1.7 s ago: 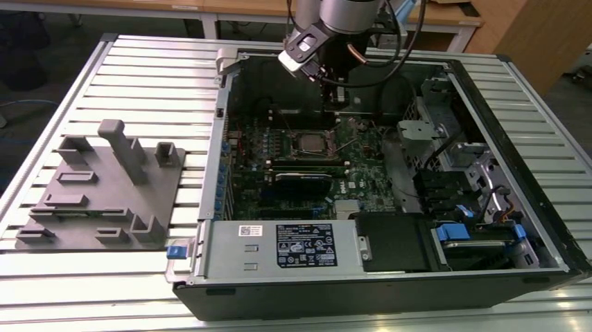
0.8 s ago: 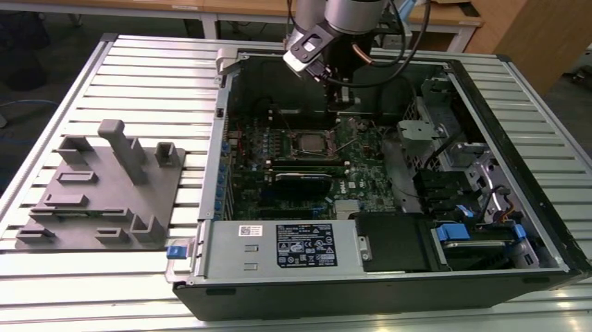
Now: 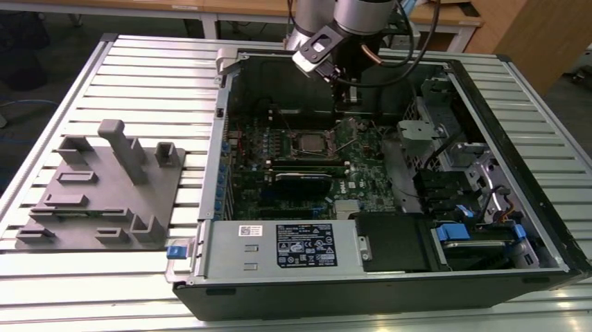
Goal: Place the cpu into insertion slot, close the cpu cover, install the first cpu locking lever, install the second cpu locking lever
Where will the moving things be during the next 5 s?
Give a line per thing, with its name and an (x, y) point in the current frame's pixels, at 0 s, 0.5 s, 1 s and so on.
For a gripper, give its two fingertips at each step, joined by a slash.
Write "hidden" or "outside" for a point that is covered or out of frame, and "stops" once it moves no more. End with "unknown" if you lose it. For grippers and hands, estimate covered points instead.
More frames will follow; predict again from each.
gripper: (336, 121)/(336, 121) (341, 121)/(341, 121) (346, 122)/(346, 122) (348, 122)/(348, 122) (349, 123)/(349, 123) (352, 123)/(352, 123) (355, 124)/(355, 123) (359, 124)/(359, 124) (365, 124)/(365, 124) stops

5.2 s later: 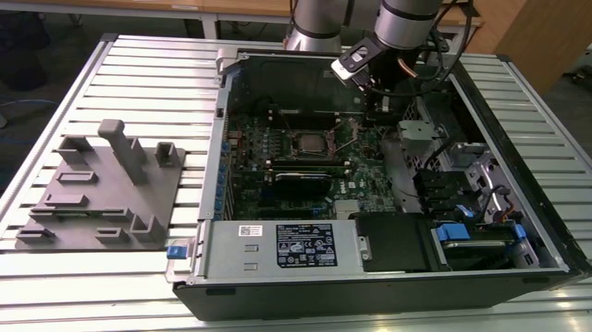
metal cpu socket cover: (346, 136) (346, 136) (346, 136) (346, 136) (345, 135) (344, 134) (343, 133) (337, 131) (331, 131) (322, 136) (313, 143)
gripper: (367, 128)/(367, 128) (366, 130)/(366, 130) (366, 130)/(366, 130) (363, 130)/(363, 130) (361, 130)/(361, 130) (361, 130)/(361, 130) (359, 130)/(358, 130) (352, 130)/(352, 130) (345, 130)/(345, 129) (337, 129)/(337, 129) (336, 129)/(336, 129)

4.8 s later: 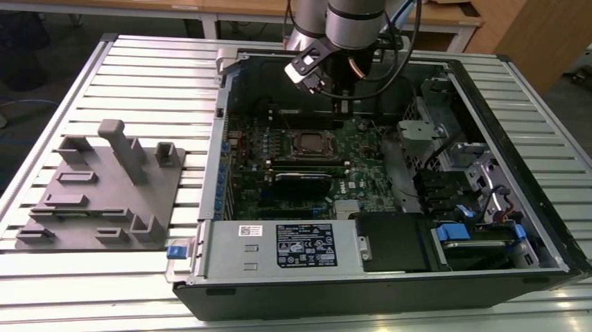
gripper: (336, 129)/(336, 129) (336, 130)/(336, 129) (333, 130)/(333, 130) (333, 130)/(333, 130) (330, 130)/(330, 130) (328, 130)/(328, 130) (327, 131)/(327, 131) stops

